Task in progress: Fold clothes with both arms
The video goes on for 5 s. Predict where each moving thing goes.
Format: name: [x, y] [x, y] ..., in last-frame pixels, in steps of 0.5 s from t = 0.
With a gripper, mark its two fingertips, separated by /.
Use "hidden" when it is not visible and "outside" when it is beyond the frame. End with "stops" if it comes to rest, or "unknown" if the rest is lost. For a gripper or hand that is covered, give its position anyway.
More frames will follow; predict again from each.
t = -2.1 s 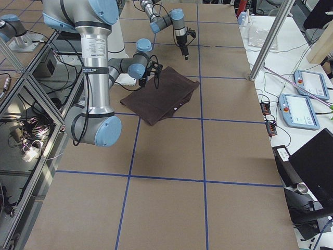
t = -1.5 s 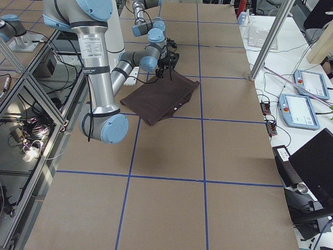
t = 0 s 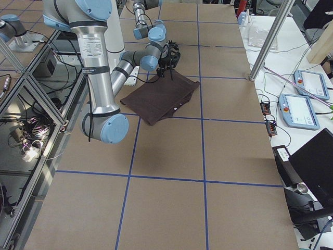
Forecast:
dark brown shirt: [160, 95] [167, 89] [174, 84] [182, 81] [190, 79] stops
robot's left gripper: [168, 68]/[169, 69] [176, 64]/[176, 65] [192, 58]/[193, 58] [212, 59]/[212, 59] [219, 64]/[219, 64] [224, 56]/[226, 60] [217, 45]/[219, 50] [209, 38]/[210, 43] [206, 37]/[208, 42] stops
robot's right gripper: [169, 65]/[163, 77] [168, 65]/[163, 76] [168, 64]/[163, 76] [168, 64]/[163, 76] [168, 64]/[163, 76] [169, 68]/[164, 79] [172, 73]/[168, 83] [168, 75]/[167, 83] [164, 79]/[163, 86] [163, 82]/[162, 89] [162, 83]/[161, 90]

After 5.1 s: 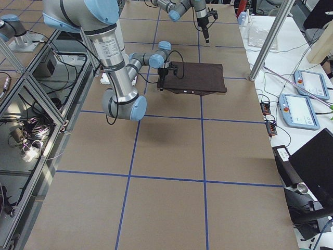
robot's right gripper: [162, 84]/[161, 91] [162, 84]/[161, 91] [163, 85]/[162, 92] [162, 88]/[162, 95] [162, 89]/[161, 96] [169, 78]/[169, 85] [170, 79]/[170, 87] [166, 84]/[166, 92] [164, 86]/[164, 93] [165, 89]/[165, 96] [165, 98]/[165, 105]

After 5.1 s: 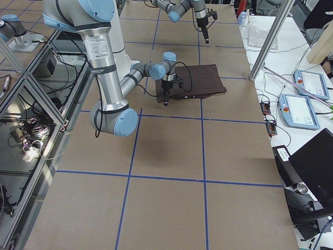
robot's left gripper: [205, 39]/[207, 43] [206, 39]/[207, 43] [205, 38]/[207, 43] [205, 38]/[207, 43] [205, 38]/[207, 43] [205, 38]/[207, 42] [206, 38]/[207, 42] [205, 37]/[207, 42] [192, 42]/[194, 46] [163, 59]/[167, 64] [154, 65]/[159, 70]
robot's right gripper: [165, 98]/[166, 106] [173, 97]/[173, 105] [182, 84]/[183, 92] [183, 90]/[184, 97] [182, 93]/[184, 100] [181, 94]/[183, 101] [181, 96]/[183, 103] [188, 100]/[190, 108] [191, 86]/[193, 95] [188, 75]/[189, 85] [188, 74]/[188, 85]

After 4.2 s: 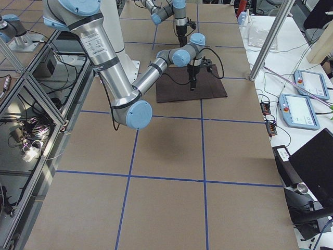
robot's left gripper: [182, 47]/[185, 52] [158, 62]/[162, 67] [154, 66]/[158, 71] [155, 69]/[157, 70] [157, 69]/[157, 69] [160, 64]/[160, 64] stops
robot's right gripper: [190, 81]/[191, 90] [188, 75]/[188, 85] [188, 74]/[188, 85] [188, 74]/[188, 85] [188, 74]/[188, 84] [181, 72]/[178, 82] [169, 77]/[162, 85] [163, 82]/[154, 88] [161, 85]/[153, 91] [160, 88]/[152, 94] [160, 88]/[153, 93]

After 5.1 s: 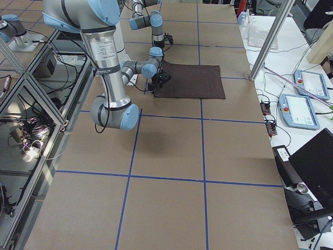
dark brown shirt: [189, 82] [189, 82] [189, 82] [189, 82] [189, 82] [189, 81] [189, 81] [189, 81] [187, 79] [183, 77] [179, 75]
robot's left gripper: [162, 62]/[162, 62] [161, 62]/[161, 62] [162, 62]/[162, 62] [162, 62]/[162, 62] [162, 62]/[162, 62] [162, 62]/[162, 62] [162, 62]/[162, 62] [162, 61]/[162, 62] [160, 57]/[160, 58] [150, 52]/[150, 52] [152, 50]/[152, 50]
robot's right gripper: [160, 88]/[153, 93] [160, 88]/[153, 93] [160, 88]/[152, 93] [160, 88]/[153, 92] [160, 88]/[154, 92] [160, 88]/[155, 91] [159, 87]/[158, 87] [159, 85]/[159, 85] [159, 82]/[158, 82] [154, 74]/[153, 74] [155, 73]/[155, 73]

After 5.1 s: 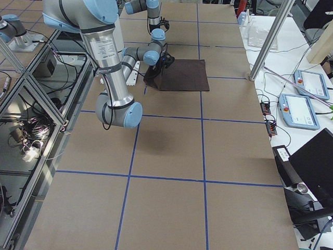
dark brown shirt: [178, 74] [183, 74] [187, 73] [191, 73] [193, 73] stops
robot's left gripper: [156, 49]/[156, 49] [176, 48]/[176, 48] [187, 49]/[187, 49] [196, 54]/[197, 54] [211, 50]/[213, 53] [213, 45]/[216, 51] [209, 40]/[212, 45] [208, 39]/[212, 44] stops
robot's right gripper: [159, 72]/[159, 73] [177, 71]/[177, 71] [188, 71]/[188, 71] [197, 76]/[197, 76] [214, 79]/[212, 83] [215, 71]/[212, 79] [196, 66]/[194, 73] [185, 69]/[185, 76] [182, 72]/[183, 75] [182, 73]/[182, 73] [190, 72]/[190, 72]

